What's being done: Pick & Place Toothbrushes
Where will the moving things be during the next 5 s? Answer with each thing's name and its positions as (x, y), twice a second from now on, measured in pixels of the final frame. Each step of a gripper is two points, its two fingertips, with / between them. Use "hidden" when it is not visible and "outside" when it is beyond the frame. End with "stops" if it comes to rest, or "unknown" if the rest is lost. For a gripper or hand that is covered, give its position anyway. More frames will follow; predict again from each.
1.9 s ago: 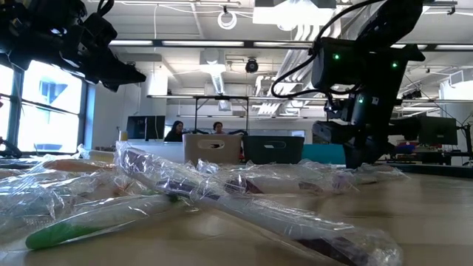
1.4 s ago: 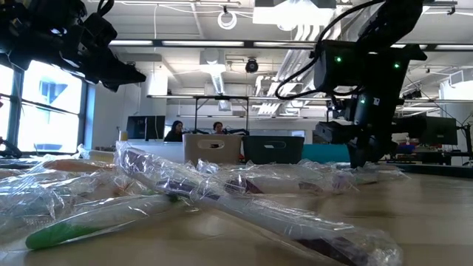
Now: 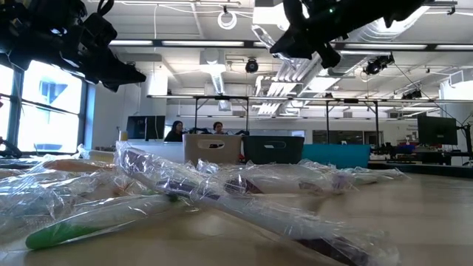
wrapped pale toothbrush: (275, 47) (262, 67) (265, 91) (267, 115) (269, 138) hidden hidden hidden hidden hidden hidden
robot's right gripper: (271, 53)/(273, 55) (259, 72)/(261, 73) (253, 99)/(255, 100) (264, 120)/(266, 120) (267, 141)/(269, 141) (265, 142)/(268, 143) (262, 129)/(269, 130) (264, 93)/(265, 94) (304, 95)/(304, 95) (342, 109)/(342, 109) (356, 116)/(354, 117)

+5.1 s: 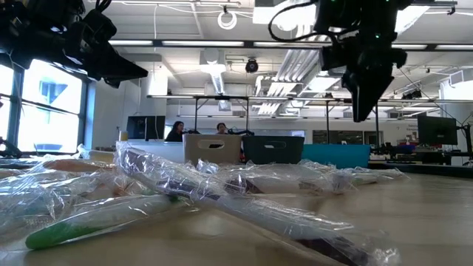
wrapped gray toothbrush: (361, 174) (361, 174) (361, 174) (362, 174) (363, 174) (377, 172) (401, 168) (383, 136) (337, 86) (322, 80) (321, 91)
robot's right gripper: (362, 122)/(359, 123) (376, 145)/(373, 144) (372, 154)/(368, 151) (381, 169)/(373, 164) (388, 181)/(378, 174) (390, 181)/(387, 179) (406, 179)/(406, 179) (368, 139)/(367, 138) (331, 84)/(331, 84) (322, 82)/(322, 82) (329, 91)/(329, 91)

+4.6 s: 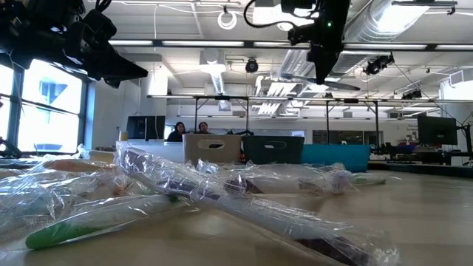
wrapped gray toothbrush: (321, 81) (320, 94) (320, 106) (321, 117) (323, 128) hidden hidden hidden hidden hidden hidden
robot's right gripper: (322, 84)/(322, 84) (331, 94)/(331, 94) (330, 109)/(330, 109) (322, 119)/(322, 119) (326, 132)/(326, 132) (324, 133)/(324, 133) (329, 145)/(329, 145) (330, 149)/(332, 147) (327, 132)/(332, 129) (308, 93)/(314, 94) (289, 70)/(293, 76)

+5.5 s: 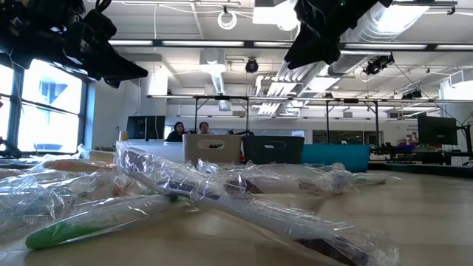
wrapped green and white toothbrush: (327, 178) (327, 178) (327, 178) (327, 178) (327, 178) (326, 178) (325, 178) (326, 174) (328, 166) (330, 159) (321, 109)
robot's right gripper: (286, 61)/(289, 67) (288, 51)/(290, 59) (306, 52)/(304, 61) (321, 95)/(318, 99) (360, 143)/(352, 143) (373, 170)/(362, 167) (367, 177)/(357, 172) (370, 189)/(359, 184) (374, 189)/(369, 187) (379, 185)/(378, 184) (345, 117)/(344, 117)

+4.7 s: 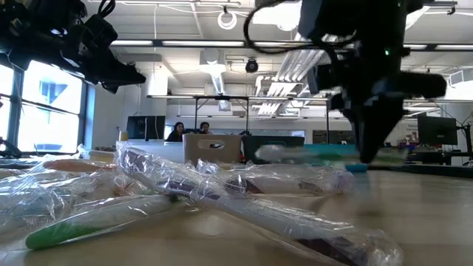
wrapped green and white toothbrush: (330, 155) (314, 68) (330, 46) (335, 70) (321, 94) (297, 85) (278, 84) (275, 82) (272, 80) stops
robot's left gripper: (145, 80)/(145, 80) (145, 81)/(145, 81) (145, 81)/(145, 81) (145, 81)/(145, 81) (147, 80)/(147, 80) (149, 82)/(149, 82) (159, 91)/(159, 91) (181, 92)/(181, 92) (206, 76)/(206, 76) (235, 81)/(235, 81) (243, 73)/(246, 68)
robot's right gripper: (366, 160)/(366, 160) (335, 77)/(335, 77) (353, 47)/(353, 47) (360, 89)/(360, 89) (318, 102)/(318, 102) (297, 93)/(297, 93) (283, 115)/(283, 115) (277, 98)/(277, 98) stops

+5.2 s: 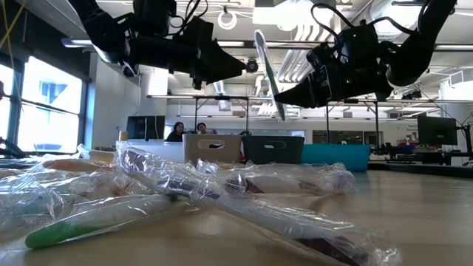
wrapped green and white toothbrush: (271, 75) (271, 74) (270, 78) (270, 80) (270, 80) (271, 80) (263, 80) (232, 90) (205, 123) (207, 137) (212, 144)
robot's left gripper: (243, 73)/(246, 67) (251, 70)/(255, 64) (269, 65)/(272, 59) (269, 67)/(270, 65) (269, 67)/(270, 66) (270, 67)/(270, 66) (262, 65)/(262, 65) (230, 72)/(231, 72) (206, 111)/(207, 111) (206, 127)/(208, 125) (210, 118)/(217, 114)

